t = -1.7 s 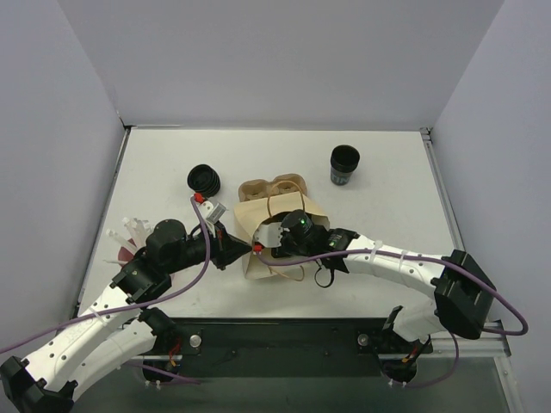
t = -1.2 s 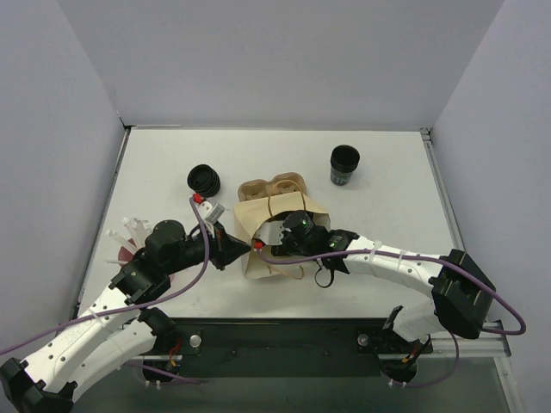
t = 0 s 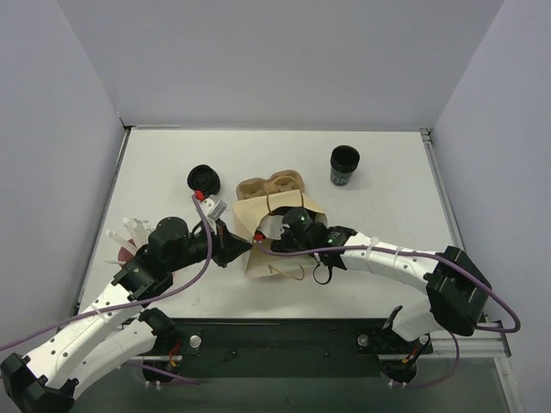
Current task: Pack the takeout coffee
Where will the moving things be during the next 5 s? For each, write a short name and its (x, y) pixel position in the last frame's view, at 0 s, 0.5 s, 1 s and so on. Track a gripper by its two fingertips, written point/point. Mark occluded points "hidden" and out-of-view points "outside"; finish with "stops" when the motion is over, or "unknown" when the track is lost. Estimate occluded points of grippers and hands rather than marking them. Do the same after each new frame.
brown paper bag: (280, 234) (284, 235) (286, 233) (288, 230) (289, 226) (290, 217) stops
left gripper: (252, 244)/(251, 248) (254, 238)/(253, 242) (254, 233)/(253, 237) (255, 228)/(253, 232) (254, 218)/(252, 223) (246, 201)/(245, 206) (195, 207)/(193, 215) (160, 216)/(145, 225) (153, 221)/(136, 229) (146, 222)/(136, 227) (136, 219)/(132, 221)
right gripper: (282, 242)/(284, 215) (282, 242)/(292, 217) (285, 240)/(297, 219) (287, 238)/(302, 222) (294, 234)/(301, 217) (311, 225)/(291, 195) (319, 213)/(309, 178) (324, 223)/(315, 187) (325, 230)/(313, 193) (324, 231)/(309, 195) (323, 231)/(306, 197)

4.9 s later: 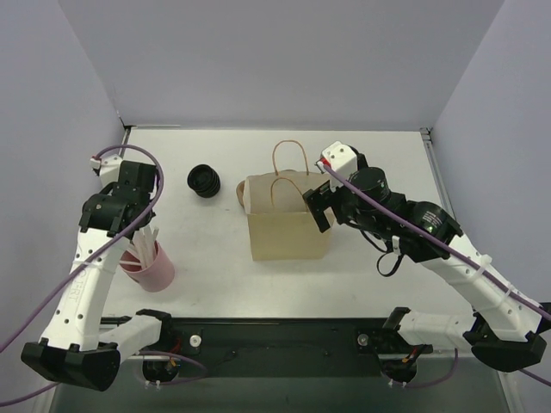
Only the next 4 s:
white wrapped straw: (142, 244) (139, 213) (161, 146) (233, 151) (234, 166) (237, 146) (244, 186) hidden hidden
left gripper: (140, 224)/(136, 225) (128, 194)/(124, 197) (138, 126)/(135, 131) (211, 126)/(209, 131) (221, 140)/(220, 145) (212, 123)/(211, 128) (226, 161)/(229, 169) (195, 147)/(236, 182) (182, 186)/(223, 216)
right gripper: (323, 231)/(307, 197) (323, 229)/(304, 195) (329, 223)/(311, 189) (335, 221)/(321, 186) (335, 222)/(320, 187) (334, 222)/(319, 187) (334, 223)/(320, 186) (336, 224)/(330, 188) (344, 228)/(335, 202)

